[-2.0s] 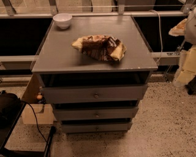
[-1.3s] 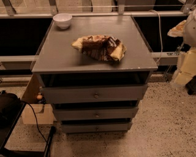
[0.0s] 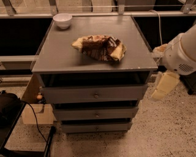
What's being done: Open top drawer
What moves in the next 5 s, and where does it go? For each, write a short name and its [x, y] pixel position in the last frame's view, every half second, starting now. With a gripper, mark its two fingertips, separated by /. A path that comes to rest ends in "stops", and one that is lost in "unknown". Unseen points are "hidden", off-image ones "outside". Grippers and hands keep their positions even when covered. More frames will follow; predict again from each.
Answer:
robot gripper: [153, 52]/[153, 99] [149, 57]/[146, 103] [145, 62]/[139, 106] [142, 68]/[137, 110] [138, 77]/[135, 116] [135, 83]/[132, 121] [131, 85]/[127, 123] [126, 83]/[124, 121] [123, 82]/[123, 118] [120, 80]/[123, 116] [118, 78]/[123, 113]

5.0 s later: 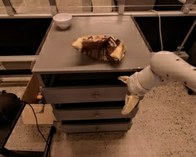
robot gripper: [118, 78]/[123, 113] [119, 77]/[124, 113] [119, 77]/[124, 113] [117, 77]/[123, 112] [116, 77]/[123, 110] [117, 78]/[123, 110] [117, 79]/[123, 111] [116, 81]/[124, 112] [117, 81]/[125, 113] [119, 82]/[128, 115] [120, 83]/[131, 116]

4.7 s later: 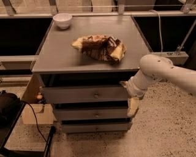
gray top drawer: [95, 88] [95, 89] [95, 89] [95, 89] [95, 90] [95, 92] [96, 93] [96, 93] [96, 94] [96, 95] [96, 96]
robot gripper: [120, 82]/[130, 116] [120, 83]/[132, 117] [121, 84]/[133, 117] [121, 84]/[133, 117] [121, 86]/[135, 118] [122, 88]/[137, 120] [123, 90]/[139, 121] [123, 90]/[140, 122] [124, 92]/[142, 123] [126, 93]/[145, 126] [129, 96]/[148, 130]

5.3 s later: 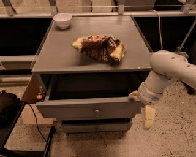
robot gripper: [129, 95]/[146, 129] [130, 94]/[144, 129] [133, 91]/[141, 128] [132, 90]/[138, 128] [131, 89]/[136, 127] [130, 88]/[134, 126] [127, 87]/[131, 124] [124, 87]/[129, 122] [124, 88]/[129, 122] [125, 90]/[129, 124] [125, 91]/[130, 127]

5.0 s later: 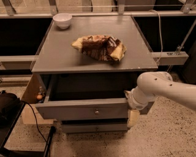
gray top drawer: [96, 97] [96, 98] [96, 98] [96, 100] [96, 101] [96, 103] [96, 106] stops
robot gripper: [125, 91]/[130, 127] [126, 95]/[132, 131] [128, 97]/[135, 135] [128, 99]/[137, 138] [129, 101]/[138, 140] [133, 106]/[144, 147] [137, 111]/[151, 155] [134, 109]/[149, 151] [130, 103]/[145, 143] [129, 101]/[144, 140] [129, 99]/[143, 137]

